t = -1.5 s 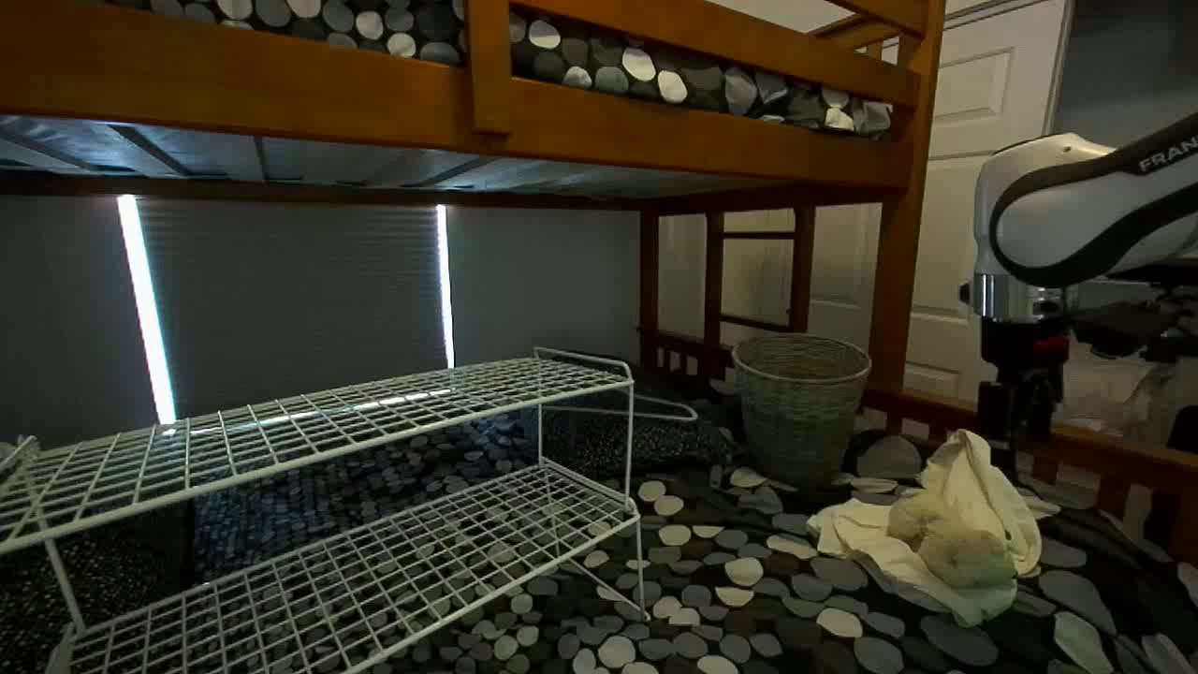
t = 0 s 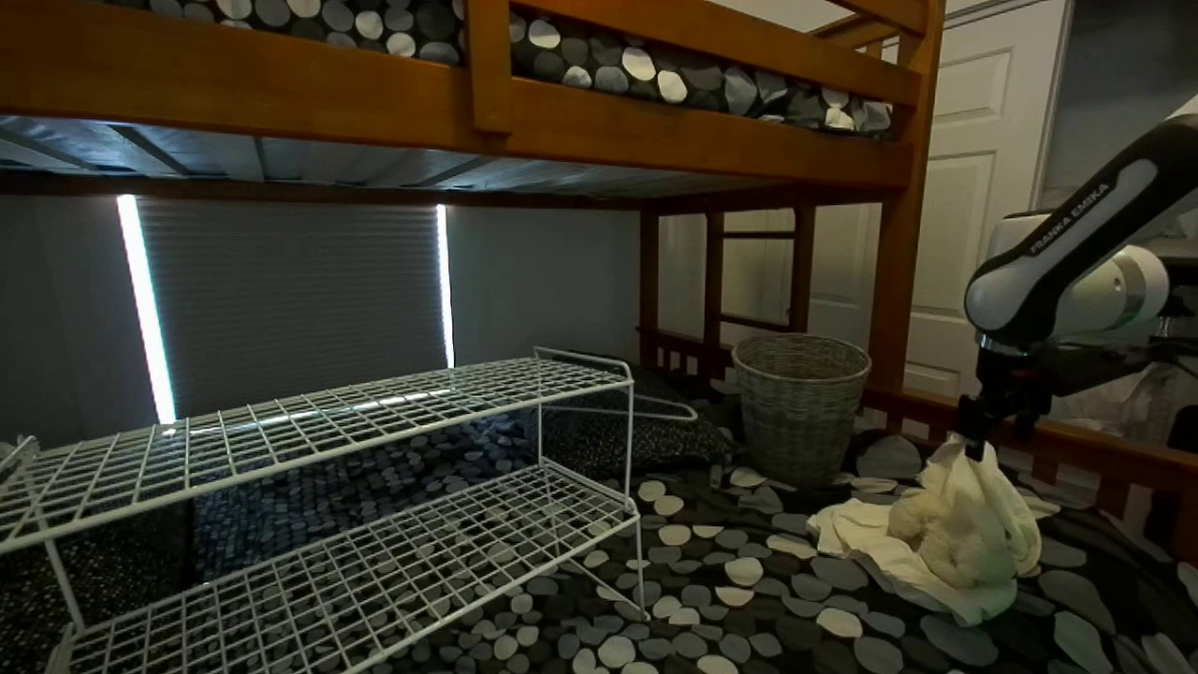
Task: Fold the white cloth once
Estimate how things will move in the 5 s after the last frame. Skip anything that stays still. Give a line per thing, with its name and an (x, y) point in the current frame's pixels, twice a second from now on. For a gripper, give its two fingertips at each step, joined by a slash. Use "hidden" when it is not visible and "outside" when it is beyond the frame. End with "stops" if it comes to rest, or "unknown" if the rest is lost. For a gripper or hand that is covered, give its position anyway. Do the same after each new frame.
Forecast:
gripper: (1018, 442)/(976, 459) (1023, 452)/(980, 470) (1017, 459)/(974, 475) (993, 470)/(967, 478) (982, 480)/(981, 481) (983, 460)/(981, 460) (927, 454)/(926, 454) (938, 501)/(937, 501) (982, 558)/(982, 558) (946, 570)/(945, 571) (923, 582)/(922, 582)

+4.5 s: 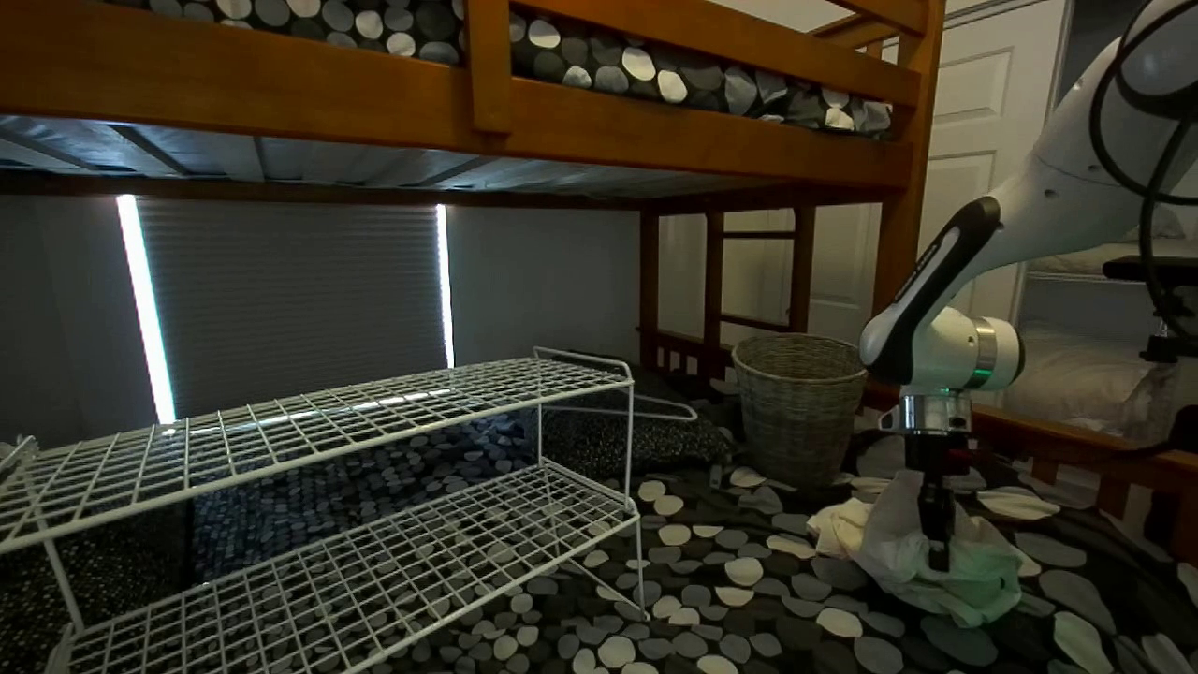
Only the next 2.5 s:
gripper: (943, 571)/(943, 571) (923, 582)/(922, 583) (940, 538)/(927, 541) (958, 454)/(926, 461) (966, 400)/(923, 414) (968, 379)/(922, 394)

